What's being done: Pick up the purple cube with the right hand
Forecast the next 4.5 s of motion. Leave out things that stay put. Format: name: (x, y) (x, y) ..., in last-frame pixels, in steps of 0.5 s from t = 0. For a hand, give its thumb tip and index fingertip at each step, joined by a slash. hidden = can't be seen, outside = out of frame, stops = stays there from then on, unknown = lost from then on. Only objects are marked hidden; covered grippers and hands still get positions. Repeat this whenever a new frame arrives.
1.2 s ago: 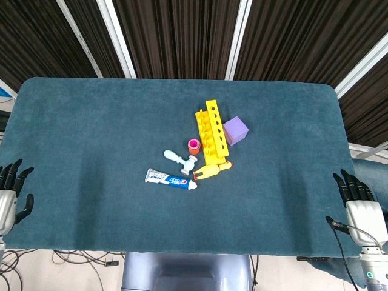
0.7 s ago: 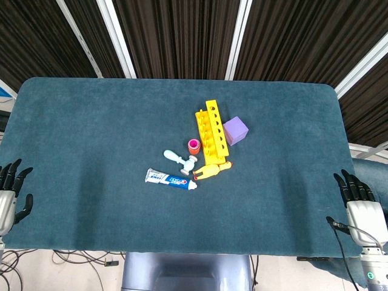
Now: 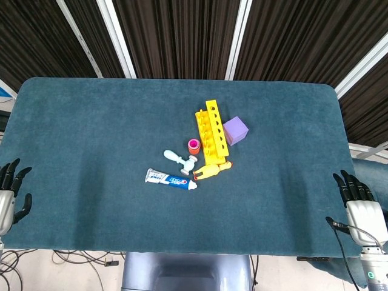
purple cube: (235, 131) (235, 131) (235, 131) (235, 131) (235, 131) (235, 131) (235, 131) (234, 129) (247, 128) (264, 128)
left robot hand: (28, 195)/(31, 168) (28, 195)/(30, 168) (27, 195)/(28, 168) (24, 195)/(26, 168) (21, 195)/(22, 168) (18, 195)/(18, 168) (16, 195)/(15, 168) (16, 195)/(15, 168) (17, 195)/(16, 169) (19, 195)/(18, 169)
right robot hand: (327, 218)/(333, 174) (315, 208)/(317, 163) (291, 180)/(285, 137) (263, 158)/(253, 119) (241, 149)/(229, 113) (237, 148)/(220, 115) (234, 146)/(217, 115) (234, 142)/(221, 116) (250, 139)/(239, 117) (269, 139)/(257, 116)

